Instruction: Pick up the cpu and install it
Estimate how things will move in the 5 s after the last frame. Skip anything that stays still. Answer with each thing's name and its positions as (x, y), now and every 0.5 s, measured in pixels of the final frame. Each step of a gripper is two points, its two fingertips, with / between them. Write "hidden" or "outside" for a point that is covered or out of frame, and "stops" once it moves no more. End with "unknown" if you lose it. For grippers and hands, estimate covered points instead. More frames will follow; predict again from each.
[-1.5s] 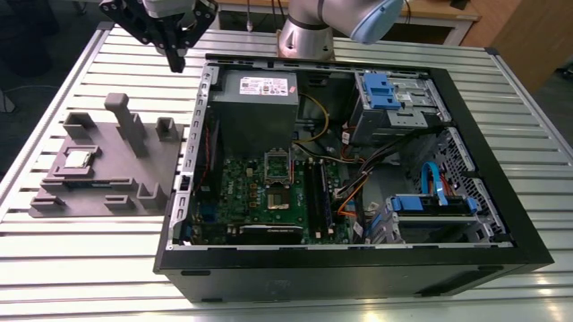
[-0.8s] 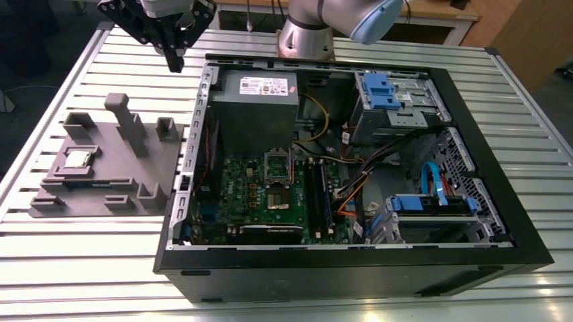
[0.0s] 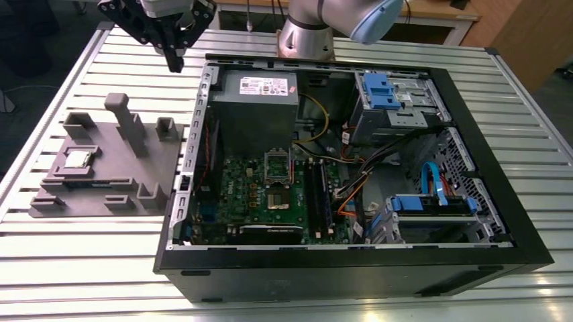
gripper: (178, 71)/(178, 71) (176, 71)/(176, 71) (169, 71)/(169, 71) (160, 71)/(160, 71) (154, 71)/(154, 71) (150, 71)/(150, 71) (148, 71)/(147, 71) stops

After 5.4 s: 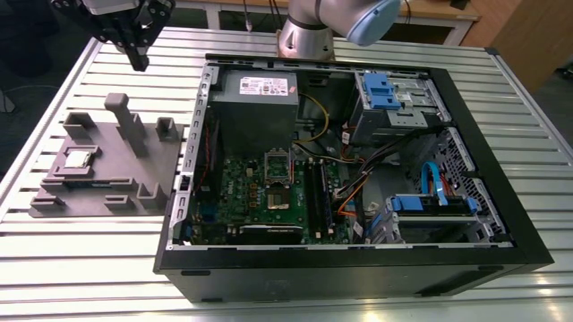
gripper: (143, 71)/(143, 71) (139, 71)/(139, 71) (131, 71)/(131, 71) (123, 71)/(123, 71) (111, 71)/(111, 71) (110, 71)/(110, 71) (109, 71)/(109, 71) (100, 71)/(100, 71) (89, 71)/(89, 71) (78, 72)/(78, 72) (69, 75)/(69, 75)

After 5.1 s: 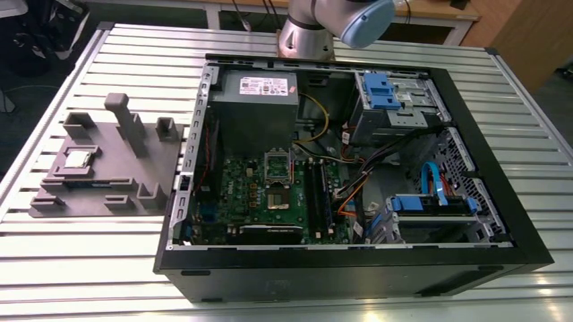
gripper: (68, 76)/(68, 76) (60, 79)/(59, 79) (49, 82)/(49, 82) (38, 83)/(37, 83) (30, 83)/(30, 83) (30, 83)/(30, 83) (30, 83)/(30, 83) (30, 83)/(30, 83) (37, 84)/(22, 83) (43, 84)/(15, 82) (47, 83)/(9, 80)

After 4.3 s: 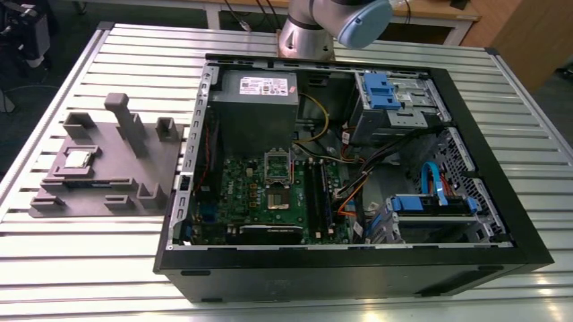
gripper: (41, 84)/(18, 82) (47, 83)/(9, 80) (47, 84)/(9, 81) (48, 84)/(10, 83) (49, 85)/(10, 84) (49, 85)/(10, 84) (49, 85)/(10, 85) (50, 87)/(11, 86) stops

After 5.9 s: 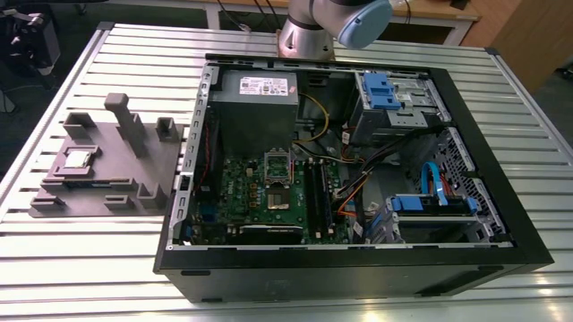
gripper: (51, 91)/(13, 90) (51, 92)/(13, 91) (53, 93)/(15, 92) (53, 94)/(15, 93) (54, 95)/(16, 94) (55, 97)/(18, 96) (57, 100)/(21, 99) (60, 104)/(23, 103) (61, 106)/(25, 105) (63, 108)/(27, 107) (65, 111)/(29, 110)

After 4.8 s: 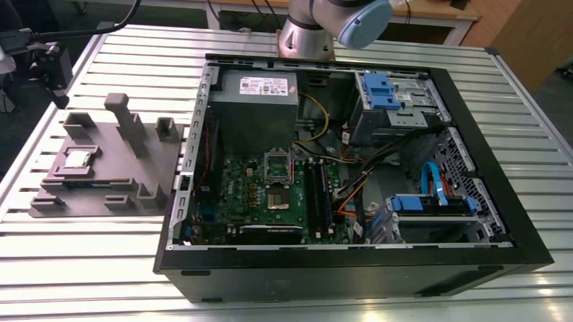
gripper: (64, 110)/(28, 109) (66, 112)/(30, 111) (66, 113)/(31, 112) (67, 114)/(33, 114) (68, 116)/(34, 115) (70, 119)/(36, 118) (72, 124)/(38, 123) (75, 128)/(41, 127) (77, 132)/(44, 132) (78, 135)/(46, 136) (80, 138)/(48, 138)

